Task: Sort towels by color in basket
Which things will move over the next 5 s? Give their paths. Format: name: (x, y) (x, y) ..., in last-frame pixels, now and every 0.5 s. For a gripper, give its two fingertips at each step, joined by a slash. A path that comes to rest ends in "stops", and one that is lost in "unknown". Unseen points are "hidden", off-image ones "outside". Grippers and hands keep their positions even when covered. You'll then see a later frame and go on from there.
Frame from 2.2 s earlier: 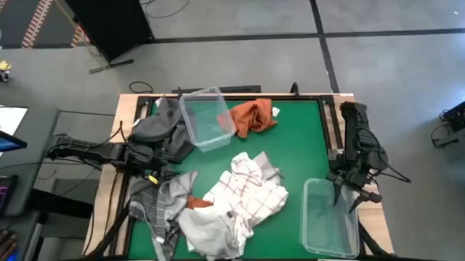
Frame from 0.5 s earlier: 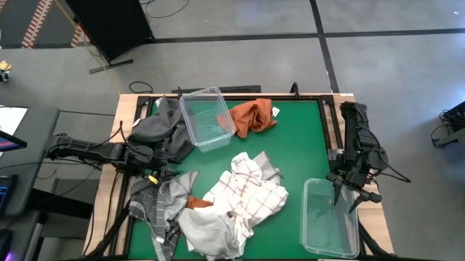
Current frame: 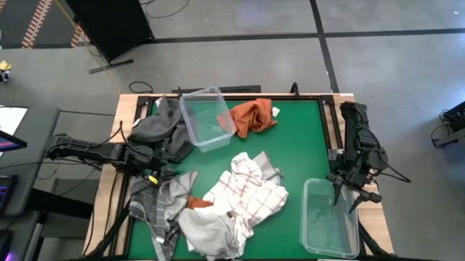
robot's left gripper: (181, 165)/(180, 174) (181, 165)/(180, 174) (181, 165)/(180, 174) (181, 165)/(180, 174) (181, 165)/(180, 174) (182, 158)/(182, 167) (181, 150)/(182, 159) (184, 147)/(186, 156) (185, 143)/(186, 153) (182, 135)/(186, 147) (174, 131)/(181, 144)

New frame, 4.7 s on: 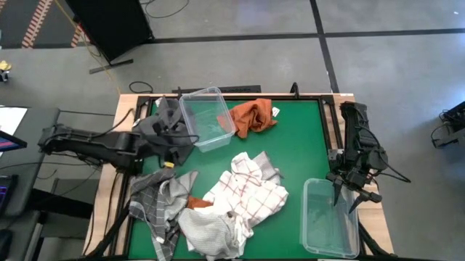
charcoal towel: (157, 123) (159, 124) (162, 125) (170, 132) (178, 141) (183, 145) (188, 148) (193, 148) (199, 134) (195, 130) (184, 146)
dark gray towel: (167, 141) (167, 141) (168, 141) (173, 145) (179, 152) (182, 159) (184, 166) (188, 171) (194, 171) (198, 171) (198, 172)
clear plastic bin: (207, 119) (207, 119) (207, 120) (212, 121) (217, 122) stops
robot's left gripper: (180, 133)/(185, 147) (174, 136)/(180, 149) (177, 144)/(180, 150) (187, 145)/(187, 146) (184, 126)/(185, 127) (184, 129)/(184, 131) (186, 128)/(188, 137) (197, 141)/(197, 141) (197, 87)/(197, 87) (175, 97)/(175, 97) (177, 132)/(177, 132)

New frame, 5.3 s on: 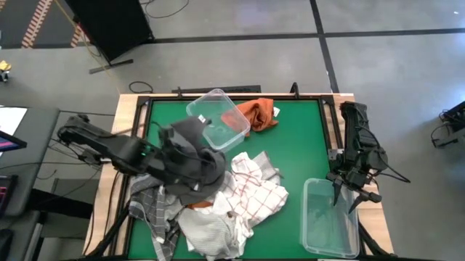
charcoal towel: (187, 146) (185, 146) (184, 148) (184, 152) (185, 156) (200, 122) (212, 102) (221, 102) (230, 102) (229, 104) (213, 110)
robot's left gripper: (186, 153)/(186, 153) (187, 167)/(188, 177) (187, 167)/(189, 182) (188, 175)/(188, 176) (191, 158)/(191, 159) (201, 115)/(201, 116) (195, 65)/(196, 67) (208, 83)/(209, 84) (230, 90)/(230, 91) (230, 88)/(230, 90) (197, 87)/(197, 89)

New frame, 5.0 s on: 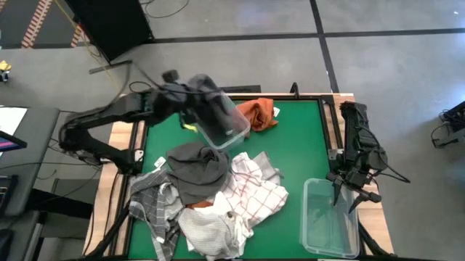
charcoal towel: (212, 111) (216, 118) (218, 121) (219, 124) stops
robot's left gripper: (195, 86)/(195, 88) (209, 97)/(209, 98) (213, 111)/(213, 112) (220, 122)/(220, 123) (219, 129)/(219, 130) (220, 126)/(223, 133) (218, 107)/(221, 117) (202, 128)/(204, 139) (201, 164)/(201, 176) (202, 161)/(203, 177) (201, 167)/(201, 173)

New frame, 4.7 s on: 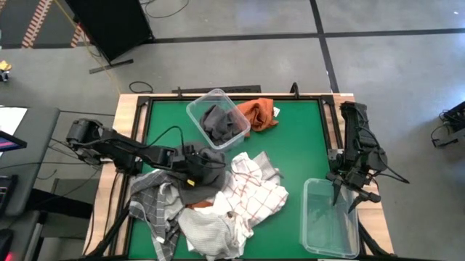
charcoal towel: (219, 125) (219, 125) (219, 125) (219, 125) (218, 126) (217, 127) (204, 128) (193, 129) stops
dark gray towel: (197, 171) (197, 170) (209, 157) (225, 124) (226, 110) (219, 114) (203, 117) (189, 118) stops
clear plastic bin: (218, 121) (218, 121) (218, 121) (218, 121) (217, 122) (214, 122) (202, 123) (191, 123) stops
orange towel: (251, 116) (251, 116) (251, 116) (251, 116) (251, 116) (251, 116) (243, 116) (235, 116) stops
robot's left gripper: (201, 162)/(202, 178) (201, 169)/(201, 170) (206, 155)/(206, 155) (212, 108)/(212, 108) (221, 103)/(221, 104) (220, 118)/(220, 118) (197, 129)/(197, 129) (186, 125)/(187, 128) (182, 108)/(185, 119) (165, 112)/(167, 123) (168, 113)/(170, 121)

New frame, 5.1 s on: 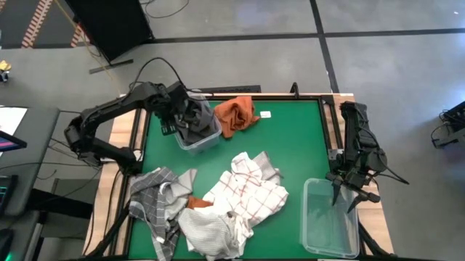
robot's left gripper: (169, 115)/(170, 120) (175, 116)/(175, 116) (194, 125)/(194, 125) (194, 131)/(195, 133) (191, 115)/(193, 122) (201, 111)/(203, 119) (199, 126)/(201, 132) (199, 123)/(201, 130) (187, 113)/(189, 121) (166, 142)/(166, 151) (157, 163)/(157, 172)

